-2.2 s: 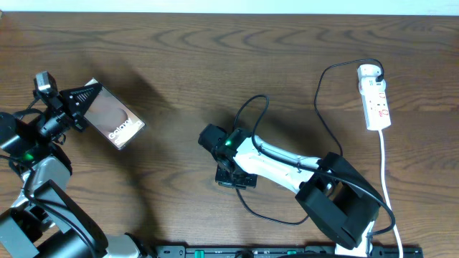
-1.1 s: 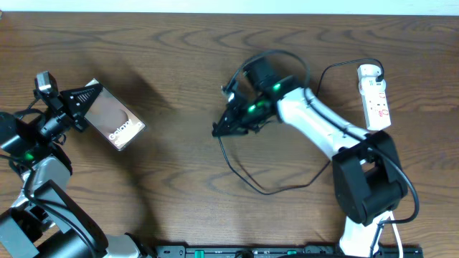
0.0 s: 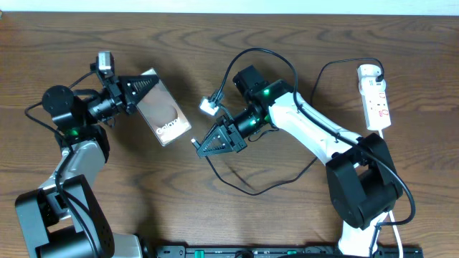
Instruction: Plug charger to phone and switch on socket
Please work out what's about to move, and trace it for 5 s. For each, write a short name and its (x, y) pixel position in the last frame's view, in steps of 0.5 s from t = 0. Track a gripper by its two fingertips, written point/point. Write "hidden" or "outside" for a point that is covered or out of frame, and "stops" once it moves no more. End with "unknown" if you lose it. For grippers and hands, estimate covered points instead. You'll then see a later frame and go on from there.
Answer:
Galaxy smartphone: (160, 108) (158, 99) (156, 94) (156, 95) (161, 97) stops
robot's left gripper: (156, 78)/(156, 78) (150, 69)/(149, 69) (147, 66)/(147, 65) (149, 67)/(149, 66) (152, 66)/(152, 66) (157, 67)/(157, 67) stops
robot's right gripper: (199, 152)/(199, 152) (195, 145)/(195, 145) (194, 145)/(194, 145) (194, 144)/(194, 144) (193, 144)/(193, 144) (192, 142)/(192, 142) stops

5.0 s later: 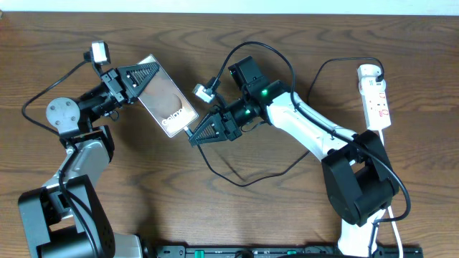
Galaxy smartphone: (163, 96) (164, 95) (164, 95) (167, 101) (166, 104) (151, 118) (151, 138) (151, 154) (154, 153) (161, 150) (164, 150)
robot's left gripper: (156, 66)/(156, 66) (158, 65)/(158, 65) (158, 65)/(158, 65) (163, 70)/(163, 70) (162, 74)/(162, 73) (144, 94)/(144, 93) (144, 139)/(144, 138) (141, 141)/(142, 140) (145, 138)/(146, 136) (145, 141)/(150, 130) (144, 151)/(151, 134)
robot's right gripper: (191, 140)/(191, 140) (189, 137)/(189, 137) (188, 134)/(188, 134) (189, 133)/(187, 131) (194, 134)/(187, 124) (208, 118)/(226, 116) (233, 111)/(258, 112) stops

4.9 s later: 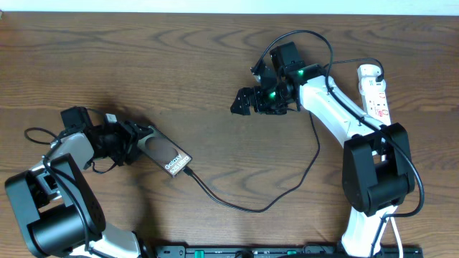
robot's left gripper: (144, 149)/(151, 132) (143, 154)/(150, 136) (136, 160)/(145, 141) (129, 133)/(145, 117) (141, 130)/(160, 117) (139, 130)/(159, 117) stops
robot's right gripper: (233, 109)/(258, 110) (233, 109)/(258, 110) (234, 111)/(259, 112) (258, 70)/(291, 70) (409, 40)/(445, 55) (405, 64)/(431, 79) (381, 73)/(407, 85) (372, 81)/(398, 92) (359, 83)/(384, 93) (357, 83)/(383, 92) (355, 85)/(381, 94)

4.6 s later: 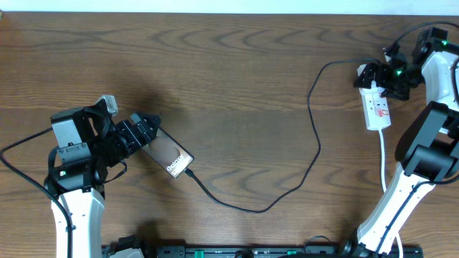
robot's left gripper: (139, 131)/(159, 118) (138, 133)/(158, 119) (138, 133)/(158, 120) (138, 134)/(158, 121) (138, 134)/(158, 121) (141, 137)/(162, 123) (119, 136)/(150, 130) (117, 146)/(150, 145) stops
robot's right gripper: (355, 85)/(381, 94) (355, 85)/(381, 94) (356, 90)/(382, 101) (387, 65)/(422, 77) (419, 49)/(458, 68) (419, 49)/(458, 69) (419, 49)/(458, 69) (419, 49)/(458, 69) (419, 50)/(458, 69) (419, 50)/(458, 69) (421, 47)/outside

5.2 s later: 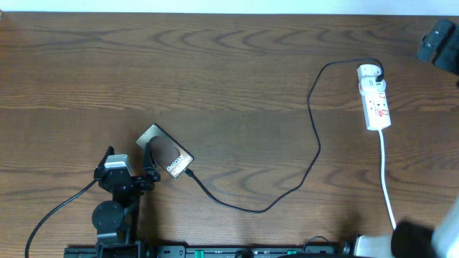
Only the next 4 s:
robot's right gripper: (430, 39)/outside (434, 20)/outside (352, 115)/(390, 117) (338, 145)/(372, 151) (335, 145)/(371, 147) stops

